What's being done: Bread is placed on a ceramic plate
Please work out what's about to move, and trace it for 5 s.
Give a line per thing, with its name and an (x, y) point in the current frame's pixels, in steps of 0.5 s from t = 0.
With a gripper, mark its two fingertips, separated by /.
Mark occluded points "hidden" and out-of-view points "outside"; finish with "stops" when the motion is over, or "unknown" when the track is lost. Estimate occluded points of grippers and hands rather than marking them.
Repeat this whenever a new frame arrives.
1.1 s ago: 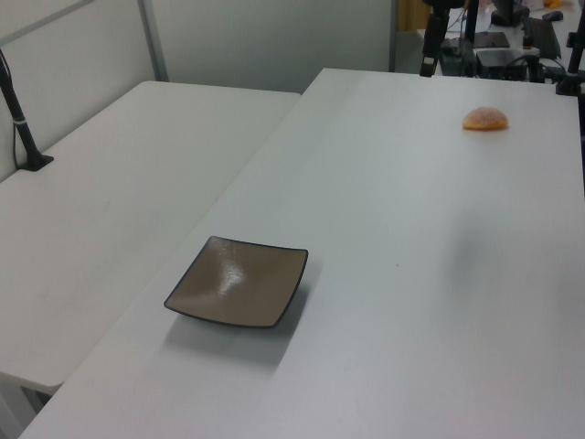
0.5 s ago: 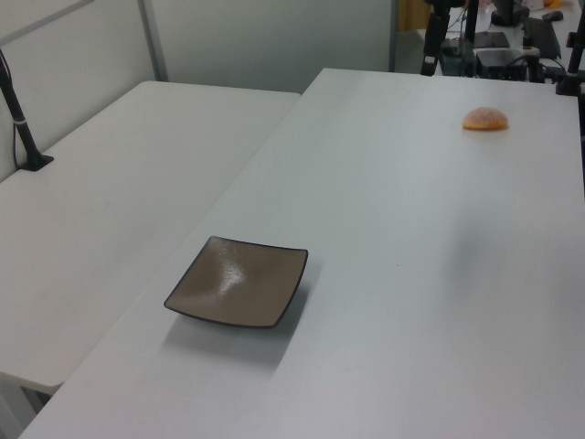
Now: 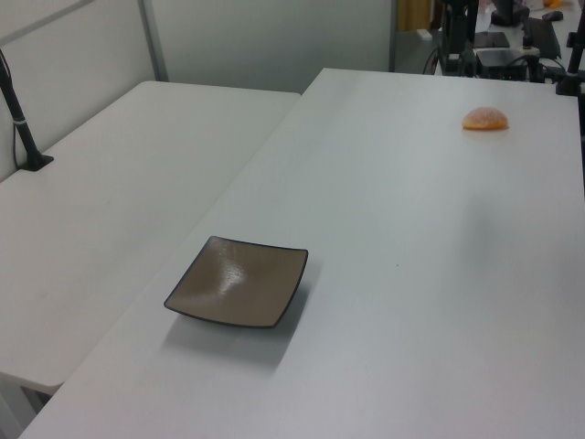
bread roll: (485, 119) (485, 119) (485, 119) (485, 119) (485, 120) (485, 120) (490, 107) (482, 74) (467, 54) (420, 83) (351, 136)
robot gripper: (451, 70)/(446, 49) (478, 55)/(469, 37) (477, 83)/(467, 63) (478, 122)/(466, 102) (483, 130)/(470, 110) (484, 130)/(477, 117) (489, 114)/(483, 106) (481, 83)/(477, 73) (466, 63)/(462, 54) (416, 93)/(417, 82) (345, 146)/(350, 134)

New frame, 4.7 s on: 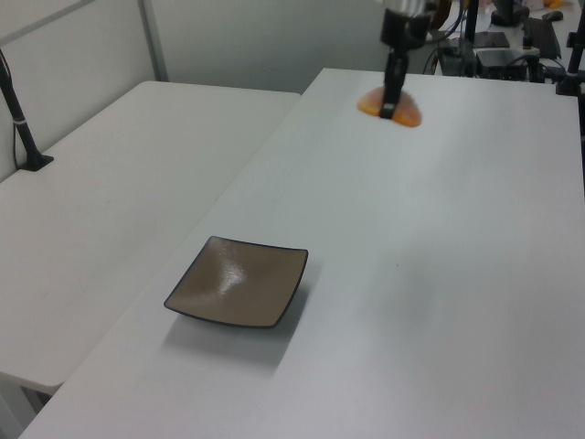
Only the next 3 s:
bread roll: (390, 107) (317, 162) (265, 236) (248, 263) (242, 274) stops
robot gripper: (385, 117)/(388, 105) (310, 171)/(316, 159) (257, 243)/(265, 233) (239, 272)/(247, 257) (238, 244)/(248, 215) (291, 156)/(298, 131) (391, 71)/(391, 50)

